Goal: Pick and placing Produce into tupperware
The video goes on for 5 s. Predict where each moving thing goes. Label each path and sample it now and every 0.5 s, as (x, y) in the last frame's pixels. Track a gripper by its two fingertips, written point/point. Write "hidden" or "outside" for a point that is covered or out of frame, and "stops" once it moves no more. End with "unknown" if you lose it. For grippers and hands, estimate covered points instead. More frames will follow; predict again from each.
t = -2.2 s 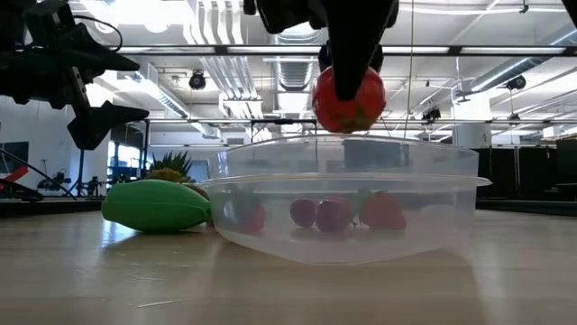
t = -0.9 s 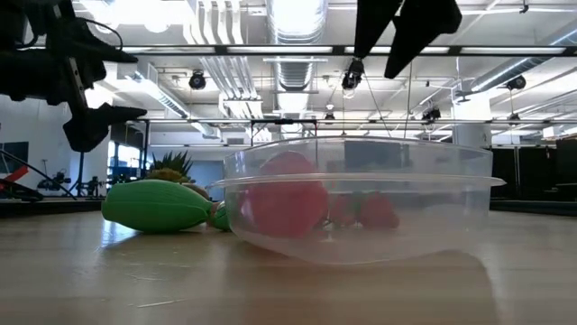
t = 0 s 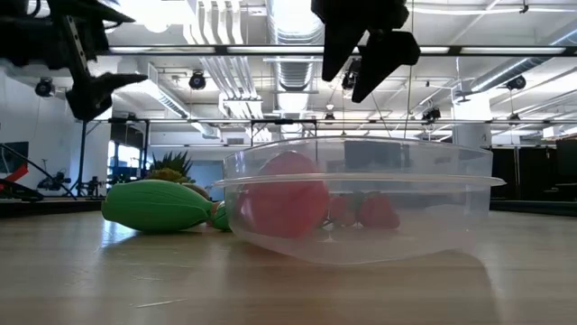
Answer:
robot's left gripper: (140, 81)/(130, 29) (148, 133)/(142, 116) (163, 154)/(158, 141) (173, 151)/(164, 142) (189, 151)/(187, 139) (203, 149)/(207, 137) (210, 157)/(220, 149) (210, 157)/(220, 149) (210, 158)/(220, 149) (210, 158)/(220, 149) (213, 155)/(216, 154)
robot's right gripper: (328, 80)/(355, 100) (315, 63)/(344, 81) outside/(346, 19) outside outside outside/(424, 24) (430, 32)/(416, 70) (440, 46)/(423, 84) (459, 39)/(436, 79) (459, 68)/(437, 102) (454, 105)/(440, 131)

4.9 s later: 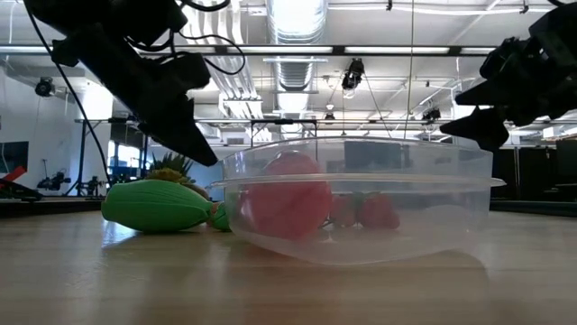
brown kiwi: (191, 201) (191, 201) (191, 201) (191, 201) (191, 201) (193, 201) (193, 201) (191, 201) (200, 184) (238, 139) (293, 138)
robot's left gripper: (212, 156)/(218, 152) (188, 165)/(184, 164) (205, 125)/(206, 116) (174, 149)/(173, 142) (166, 173)/(162, 168) (182, 203)/(176, 207) (199, 188)/(194, 192) (199, 212)/(195, 219) (194, 207)/(190, 212) (255, 121)/(252, 108) (313, 126)/(299, 104)

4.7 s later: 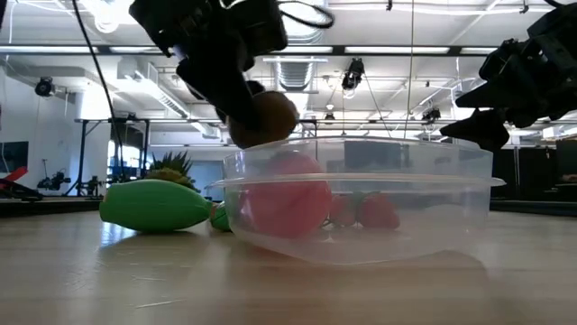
brown kiwi: (262, 120) (313, 151) (362, 198) stops
small red fruit with green leaves: (246, 212) (246, 212) (246, 212) (246, 212) (246, 212) (245, 210) (242, 205) (246, 196) (276, 176) (307, 155) hidden
robot's left gripper: (274, 128)/(263, 109) (327, 121)/(313, 98) (259, 126)/(233, 127) (228, 169)/(214, 172) (229, 198)/(215, 203) (223, 212)/(210, 216) (228, 211)/(220, 214) (236, 191)/(232, 192) (295, 76)/(288, 69) (313, 82)/(305, 64) (260, 138)/(272, 125)

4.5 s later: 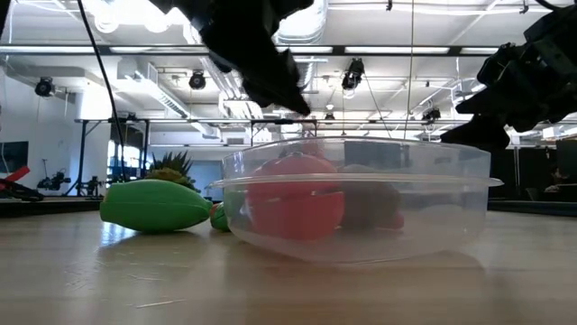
red tomato: (296, 197) (296, 197) (296, 197) (296, 197) (296, 197) (296, 197) (308, 196) (319, 197) (324, 198) stops
green cucumber: (229, 215) (228, 215) (228, 215) (227, 215) (270, 176) (313, 137) (380, 178) (413, 216) stops
pink fruit piece: (207, 212) hidden hidden hidden hidden (181, 213) stops
small red fruit with green leaves: (307, 155) hidden hidden hidden hidden hidden (261, 209) stops
robot's left gripper: (313, 82)/(305, 64) (260, 138)/(272, 125) (241, 189)/(263, 177) (247, 214)/(269, 207) (256, 206)/(267, 201) (282, 97)/(293, 78) (310, 73)/(319, 38) (199, 116)/(190, 112) (200, 163)/(180, 169) (193, 187)/(178, 192) (202, 198)/(189, 203)

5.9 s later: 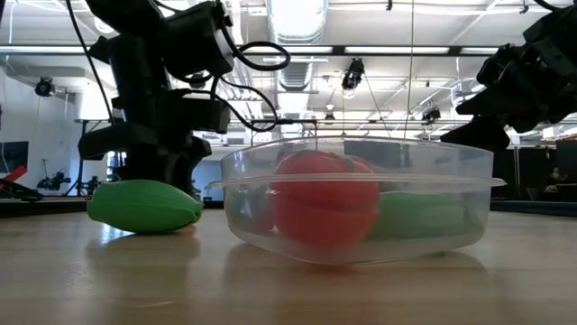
pink fruit piece: (182, 215) hidden (280, 88) (272, 189) (269, 215) stops
robot's left gripper: (190, 213)/(180, 217) (211, 192)/(206, 194) (275, 74)/(264, 58) (273, 106)/(255, 77) (162, 163)/(136, 161) (168, 177)/(144, 181) (178, 173)/(158, 177) (169, 175)/(160, 175) (167, 182)/(154, 185) (174, 185)/(164, 188) (159, 202)/(147, 210)

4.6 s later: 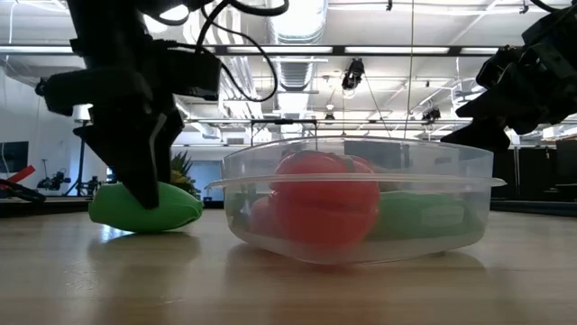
red tomato: (325, 198) (325, 198) (325, 198) (330, 198) (346, 198) (350, 197) (353, 197) stops
clear plastic container: (357, 200) (357, 200) (357, 200) (367, 200) (378, 200) stops
green corn cob in husk: (146, 206) (146, 206) (146, 206) (183, 156) (271, 63) (288, 113) (305, 163) stops
green cucumber: (413, 216) (413, 216) (413, 216) (422, 216) (438, 217) stops
pink fruit piece: (269, 215) (269, 215) (269, 215) (273, 215) (281, 215) (279, 214) (278, 214) stops
robot's left gripper: (172, 189)/(162, 193) (154, 206)/(140, 215) (157, 207)/(144, 212) (191, 161)/(177, 155) (281, 61)/(258, 43) (338, 89)/(315, 75) (363, 88)/(345, 69) (269, 84)/(241, 74) outside (184, 17)/outside (159, 22)/outside

